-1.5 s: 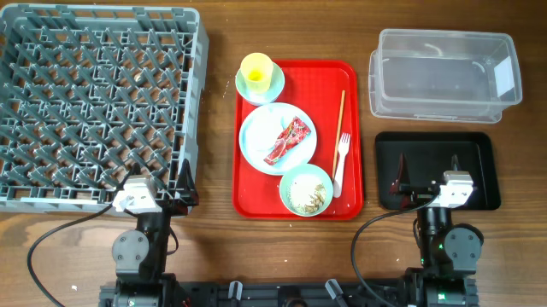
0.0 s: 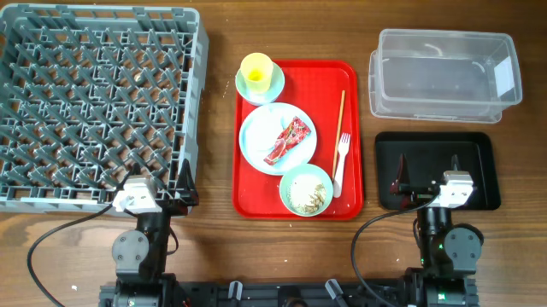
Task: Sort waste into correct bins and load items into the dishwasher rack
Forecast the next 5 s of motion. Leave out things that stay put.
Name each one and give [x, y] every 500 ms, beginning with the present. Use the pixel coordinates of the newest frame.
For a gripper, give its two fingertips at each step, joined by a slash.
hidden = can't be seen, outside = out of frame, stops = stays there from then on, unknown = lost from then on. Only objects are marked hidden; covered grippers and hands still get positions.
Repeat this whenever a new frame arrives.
robot's right gripper: [403, 154]/[451, 156] [403, 154]/[451, 156] [403, 154]/[451, 156] [403, 154]/[451, 156] [403, 154]/[451, 156] [403, 154]/[451, 156] [403, 154]/[451, 156] [402, 154]/[450, 155] [388, 180]/[377, 165] [370, 118]/[391, 115] [272, 113]/[313, 110]

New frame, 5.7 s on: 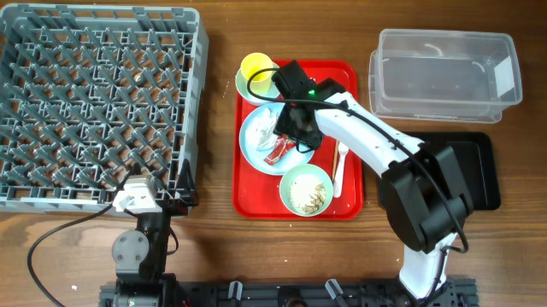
red snack wrapper: [287, 141] [287, 141] [286, 143] [287, 143] [288, 138] [286, 143] [281, 150] [281, 146] [316, 134] [373, 116] [430, 98]
crumpled white napkin: [266, 130] [266, 130] [270, 131] [277, 133] [283, 130] [283, 130] [274, 135] [266, 134] [261, 134] [258, 133] [255, 133]
robot's right gripper: [284, 132]/[305, 140] [275, 129]/[298, 140] [283, 136]/[300, 144] [289, 138]/[294, 140] [290, 126]/[290, 126] [284, 125]/[286, 125] [266, 134]/[271, 135] [274, 131]/[275, 132] [322, 85]/[323, 85] [413, 41]/[417, 43] [387, 37]/[415, 57]

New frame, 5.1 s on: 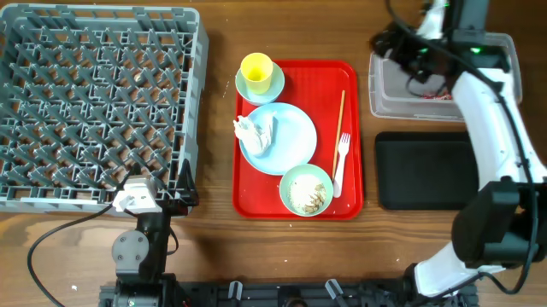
crumpled white napkin: [254, 133] [254, 133] [253, 135] [279, 101] hidden [438, 81] stops
robot's left gripper: [140, 164]/[184, 161] [140, 164]/[184, 161] [140, 164]/[184, 161] [140, 164]/[184, 161] [140, 164]/[184, 161] [140, 164]/[184, 161] [140, 164]/[184, 161] [140, 164]/[184, 161] [191, 166]/[223, 179] [185, 166]/[216, 173] [157, 159]/[203, 168]
robot's right gripper: [360, 47]/[388, 62] [256, 118]/[283, 113] [248, 144]/[265, 139] [268, 140]/[268, 140] [371, 43]/[372, 43] [417, 45]/[453, 70] [476, 35]/[517, 72] [514, 70]/outside [513, 70]/outside [513, 70]/outside [512, 61]/[545, 104]

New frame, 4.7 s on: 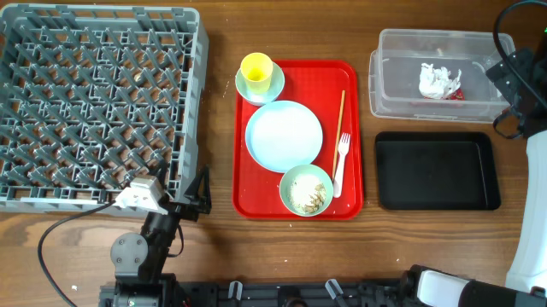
green bowl: [306, 190] [306, 190] [306, 190] [306, 190] [306, 190] [308, 190] [317, 184] [345, 172] [414, 164] [441, 157] [434, 150]
robot's left gripper: [166, 160]/[204, 166] [146, 160]/[194, 165] stops
robot's right gripper: [513, 70]/outside [487, 54]/[511, 98] [322, 119]/[362, 136] [271, 190]/[301, 192] [273, 195]/[290, 194] [281, 190]/[289, 189] [292, 193]/[293, 192] [320, 166]/[320, 166] [411, 131]/[411, 132] [431, 136]/[431, 136] [433, 131]/[433, 131]

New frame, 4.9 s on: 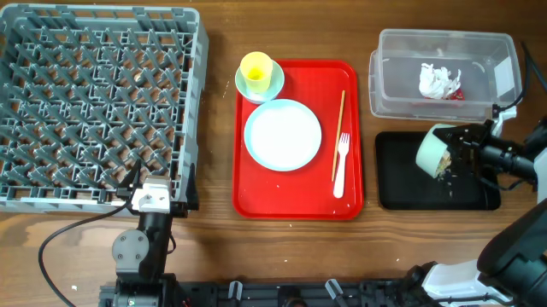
green bowl: [436, 151] [424, 148] [421, 148] [421, 146] [416, 148] [345, 172] [291, 192] stops
robot's left gripper: [143, 160]/[190, 165] [143, 160]/[190, 165] [143, 160]/[190, 165] [143, 160]/[190, 165] [143, 160]/[190, 165] [143, 160]/[190, 165] [143, 160]/[190, 165] [143, 160]/[190, 165] [143, 160]/[190, 165] [187, 156]/[228, 183] [211, 157]/[240, 194]
robot's right gripper: [434, 132]/[434, 132] [427, 130]/[427, 131] [428, 129]/[428, 129] [430, 128]/[429, 128] [419, 133]/[419, 133] [337, 159]/[337, 159] [263, 195]/[272, 195] [262, 165]/[306, 166] [404, 104]/[441, 136] [405, 95]/[441, 127] [405, 95]/[441, 127]

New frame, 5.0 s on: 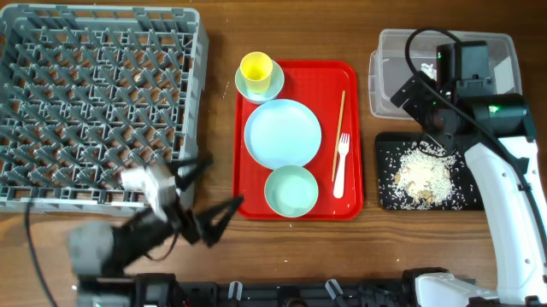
green bowl: [291, 191] [291, 191] [291, 191] [291, 191] [289, 190] [284, 188] [277, 181] [213, 133] [144, 72] [107, 64] [101, 68]
robot's left gripper: [211, 157]/[240, 194] [281, 161]/[315, 188] [297, 184]/[332, 212] [310, 186]/[326, 197] [308, 197]/[313, 200] [305, 203]/[308, 205] [290, 195]/[290, 195] [226, 127]/[226, 127] [171, 64]/[171, 64] [119, 49]/[119, 49] [108, 53]/[108, 53]

